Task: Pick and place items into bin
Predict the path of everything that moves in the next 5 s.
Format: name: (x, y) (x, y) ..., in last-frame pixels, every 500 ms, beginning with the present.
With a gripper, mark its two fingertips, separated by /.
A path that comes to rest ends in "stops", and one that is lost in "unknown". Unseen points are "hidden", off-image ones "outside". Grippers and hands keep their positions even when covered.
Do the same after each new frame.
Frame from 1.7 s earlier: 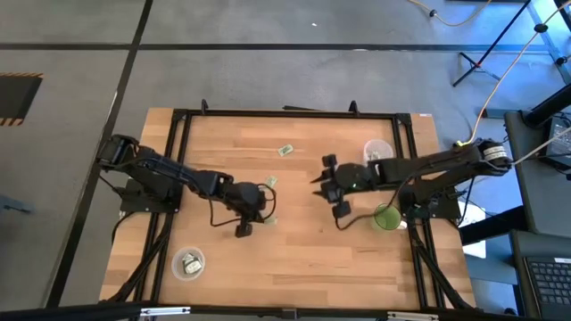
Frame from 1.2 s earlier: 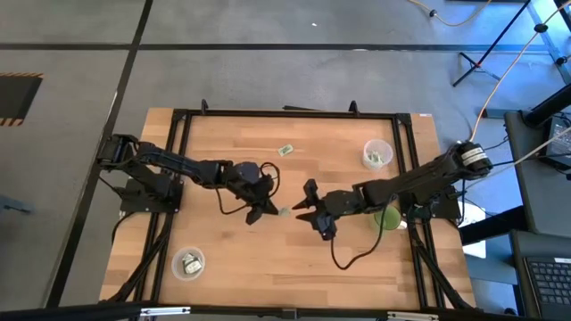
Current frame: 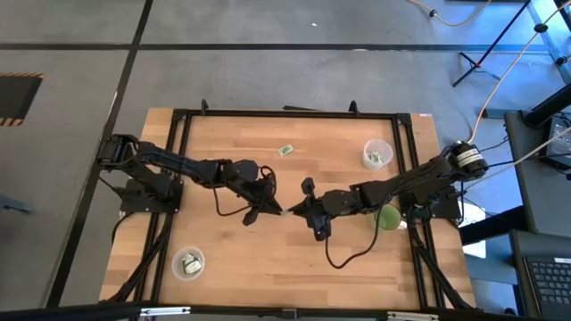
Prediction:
small green and white packet: (286, 212) (310, 190) hidden hidden hidden hidden hidden hidden hidden hidden hidden
robot's left gripper: (282, 211)/(281, 214) (277, 196)/(275, 201) (274, 191)/(273, 197) stops
robot's right gripper: (289, 212)/(289, 212) (307, 193)/(307, 192) (364, 152)/(365, 151) (381, 150)/(382, 150) stops

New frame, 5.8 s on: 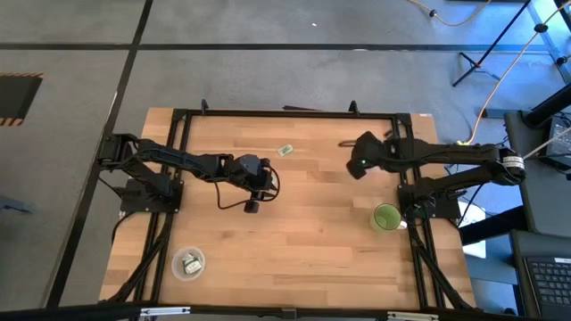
small green and white packet: (272, 181) (272, 181) (272, 181) (272, 182) (272, 183) (272, 183) (271, 186) (275, 190) (282, 195) (284, 199) (285, 200)
robot's left gripper: (278, 191)/(277, 196) (278, 191)/(277, 196) (277, 191)/(276, 196) (269, 184)/(269, 189) (266, 180)/(267, 185) (267, 185)/(268, 189) (266, 188)/(266, 188) (278, 194)/(278, 195) (281, 197)/(281, 197) (280, 205)/(280, 205) (281, 205)/(281, 205)
robot's right gripper: (363, 150)/(367, 148) (329, 159)/(332, 155) (315, 169)/(317, 165) (307, 178)/(308, 173) (306, 179)/(308, 175) (307, 179)/(308, 174) (307, 179)/(308, 175) (301, 190)/(300, 186) (290, 199)/(289, 194) stops

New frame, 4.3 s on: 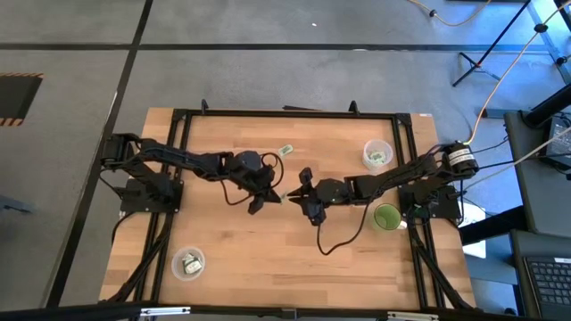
small green and white packet: (283, 198) (285, 200) (285, 200) (295, 192) hidden hidden hidden hidden (376, 158) stops
robot's left gripper: (281, 201)/(281, 201) (281, 205)/(281, 205) (282, 202)/(281, 204) (277, 180)/(276, 185) (275, 171)/(274, 176) (274, 170)/(274, 176) (274, 170)/(274, 176) (276, 161)/(276, 166) (285, 149)/(286, 154) (282, 149)/(283, 153) (280, 153)/(280, 155)
robot's right gripper: (289, 199)/(287, 195) (288, 196)/(287, 193) (288, 195)/(288, 195) (300, 187)/(300, 187) (348, 159)/(348, 159) (379, 153)/(379, 153) (386, 158)/(386, 158) (383, 159)/(388, 156) (367, 149)/(373, 145) stops

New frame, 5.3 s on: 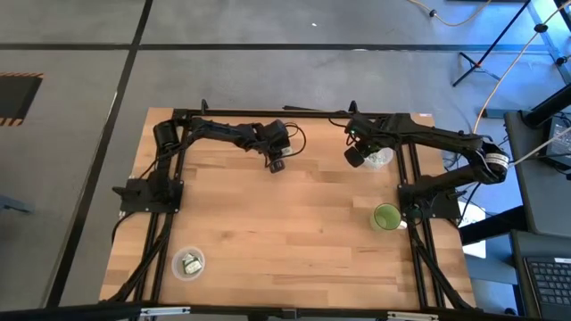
small green and white packet: (285, 152) (290, 169) (295, 187) (299, 195) (301, 196) hidden hidden hidden hidden hidden hidden
robot's left gripper: (280, 155)/(280, 155) (287, 170)/(287, 170) (290, 189)/(290, 189) (294, 195)/(294, 195) (296, 196)/(296, 196) (297, 192)/(296, 194) (292, 176)/(291, 180) (280, 178)/(279, 183) (276, 181)/(275, 185) stops
robot's right gripper: (362, 148)/(367, 145) (329, 156)/(331, 150) (308, 195)/(306, 189) (302, 197)/(300, 191) (302, 195)/(302, 194) (303, 194)/(303, 193) (324, 176)/(324, 175) (374, 149)/(375, 149) (384, 152)/(385, 152) stops

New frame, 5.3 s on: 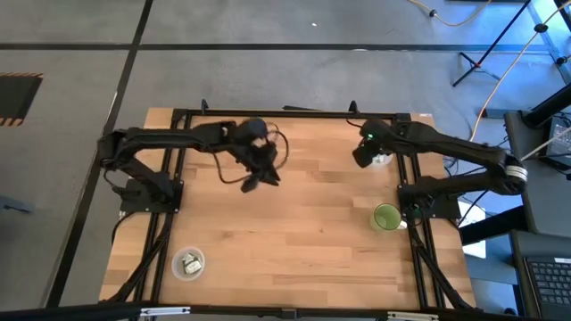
robot's left gripper: (279, 182)/(278, 186) (254, 167)/(252, 171) (229, 167)/(227, 171) (225, 166)/(223, 170) (221, 168)/(220, 172) (220, 159)/(219, 163) (221, 153)/(222, 156) (222, 154)/(223, 157) (225, 156)/(226, 160) (224, 153)/(225, 156) (215, 139)/(217, 141)
robot's right gripper: (369, 147)/(374, 143) (353, 153)/(356, 148) (351, 171)/(352, 166) (357, 178)/(357, 172) (368, 180)/(367, 174) (370, 177)/(370, 171) (364, 174)/(364, 169) (360, 177)/(360, 172) stops

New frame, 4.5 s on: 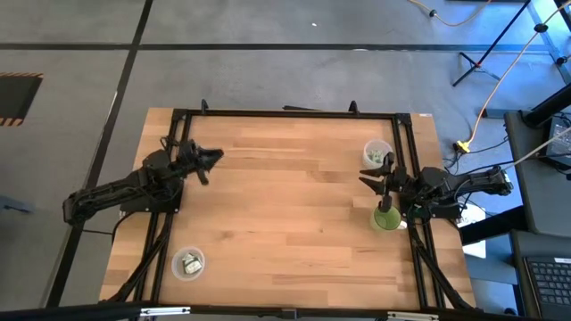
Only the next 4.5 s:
robot's left gripper: (224, 153)/(225, 156) (215, 139)/(217, 141) stops

